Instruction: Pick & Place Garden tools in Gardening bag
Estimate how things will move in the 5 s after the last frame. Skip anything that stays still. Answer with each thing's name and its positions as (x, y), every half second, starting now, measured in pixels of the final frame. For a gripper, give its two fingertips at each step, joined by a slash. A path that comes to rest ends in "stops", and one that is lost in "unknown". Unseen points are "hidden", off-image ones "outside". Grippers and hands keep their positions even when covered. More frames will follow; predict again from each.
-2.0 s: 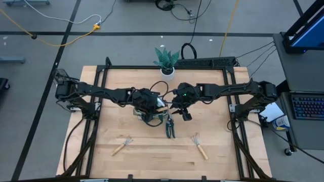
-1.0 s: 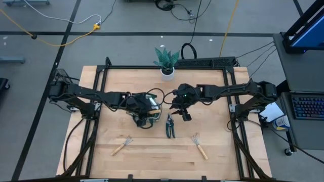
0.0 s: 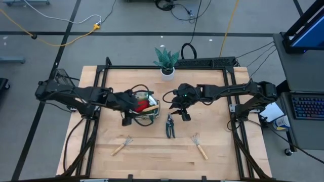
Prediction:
wooden-handled hand rake: (122, 146) (122, 146) (122, 146) (122, 146) (122, 146) (126, 144) (132, 139) (136, 136) (138, 126) (143, 109) (144, 106)
robot's left gripper: (141, 107)/(141, 115) (126, 122)/(128, 130) (120, 138)/(123, 144) (121, 144)/(123, 149) (122, 146)/(124, 151) (125, 143)/(126, 145) (132, 137)/(132, 139) (138, 135)/(138, 137) (138, 123)/(138, 126) (140, 102)/(140, 104) (141, 102)/(141, 104)

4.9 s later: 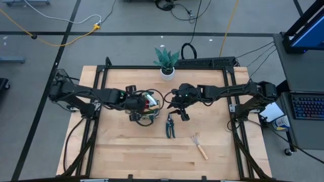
wooden-handled hand rake: (145, 106) (140, 107) (137, 107) (138, 107) (139, 107) (139, 107) (140, 106) (140, 106) (138, 104) stops
robot's left gripper: (140, 102)/(141, 104) (140, 104)/(141, 106) (139, 103)/(139, 109) (139, 105)/(139, 109) (140, 102)/(141, 106) (142, 104)/(142, 106) (152, 102)/(152, 104) (151, 102)/(151, 104) (144, 103)/(144, 105) (141, 103)/(141, 107) (142, 101)/(142, 106)

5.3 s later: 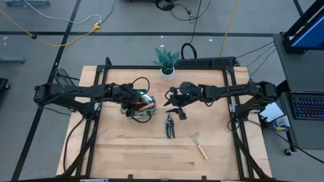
wooden-handled hand rake: (200, 147) (200, 147) (200, 147) (200, 147) (200, 147) (200, 147) (200, 147) (200, 146) (195, 135) (190, 124) (186, 112)
robot's left gripper: (141, 100)/(141, 105) (145, 101)/(145, 106) (149, 103)/(149, 109) (150, 104)/(149, 110) (151, 103)/(151, 109) (151, 102)/(151, 108) (151, 101)/(151, 107) (151, 101)/(151, 107) (150, 104)/(150, 110) (146, 106)/(147, 112) (145, 106)/(146, 111)
robot's right gripper: (165, 112)/(164, 106) (172, 123)/(170, 116) (190, 133)/(191, 127) (196, 145)/(199, 139) (200, 151)/(204, 146) (200, 152)/(203, 149) (200, 149)/(203, 147) (200, 147)/(201, 145) (194, 140)/(194, 139) (188, 128)/(188, 126) (183, 115)/(183, 113)

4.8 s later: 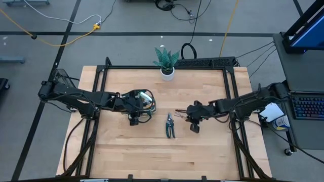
green canvas gardening bag: (138, 105) (138, 105) (138, 105) (137, 105) (136, 106) (137, 106) (142, 105) (151, 103) (157, 102) (160, 101) (162, 100)
wooden-handled hand rake: hidden (135, 104) (135, 104) (134, 104) (132, 105) (133, 104) (137, 103) (146, 103) (152, 102) (155, 101) (156, 101)
wooden-handled hand rake: (187, 118) (182, 105) (171, 97) (166, 96) (161, 95) (161, 94) (161, 94) (160, 95) (160, 95) stops
wooden-handled trowel: (144, 107) (144, 107) (145, 107) (143, 108) (142, 109) (143, 109) (147, 108) (157, 107) (163, 107) hidden hidden
robot's left gripper: (146, 106)/(147, 112) (144, 104)/(144, 110) (133, 104)/(134, 110) (120, 109)/(122, 114) (118, 113)/(119, 117) (111, 112)/(112, 115) (129, 109)/(129, 113) (138, 103)/(139, 107) (140, 106)/(141, 109) (144, 100)/(145, 104) (147, 97)/(148, 100)
robot's right gripper: (186, 120)/(186, 119) (180, 104)/(180, 102) (164, 95)/(165, 93) (157, 94)/(157, 92) (157, 93)/(158, 91) (157, 94)/(158, 91) (157, 93)/(157, 91) (154, 98)/(155, 96) (159, 96)/(159, 94) (161, 97)/(162, 94) (162, 96)/(162, 91)

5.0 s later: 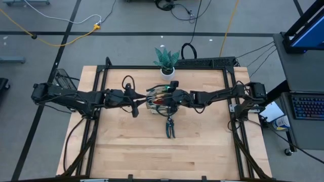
robot's right gripper: (162, 96)/(162, 91) (158, 100)/(158, 95) (158, 101)/(158, 96) (156, 107)/(156, 102) (161, 120)/(161, 116) (167, 127)/(168, 123) (173, 130)/(175, 127) (170, 131)/(172, 128) (171, 131)/(174, 128) (173, 127)/(176, 124) (179, 124)/(179, 123)

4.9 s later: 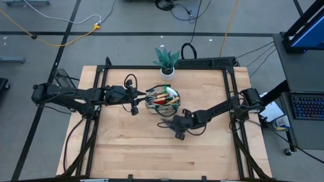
teal pruning shears: (172, 124) (174, 121) (172, 118) (172, 118) (171, 126) (165, 108) (160, 93) (155, 90) (158, 92) (156, 82) (155, 81)
robot's left gripper: (147, 94)/(147, 98) (147, 95)/(148, 98) (148, 102)/(148, 105) (152, 105)/(152, 108) (153, 103)/(153, 106) (152, 104)/(152, 106) (153, 103)/(153, 104) stops
robot's right gripper: (179, 125)/(179, 123) (179, 122)/(179, 120) (176, 114)/(176, 113) (175, 112)/(175, 111) (176, 125)/(176, 123) (168, 109)/(168, 107) (163, 89)/(163, 87) (159, 90)/(159, 89) (163, 90)/(164, 89) (162, 78)/(163, 77) (158, 81)/(158, 80)

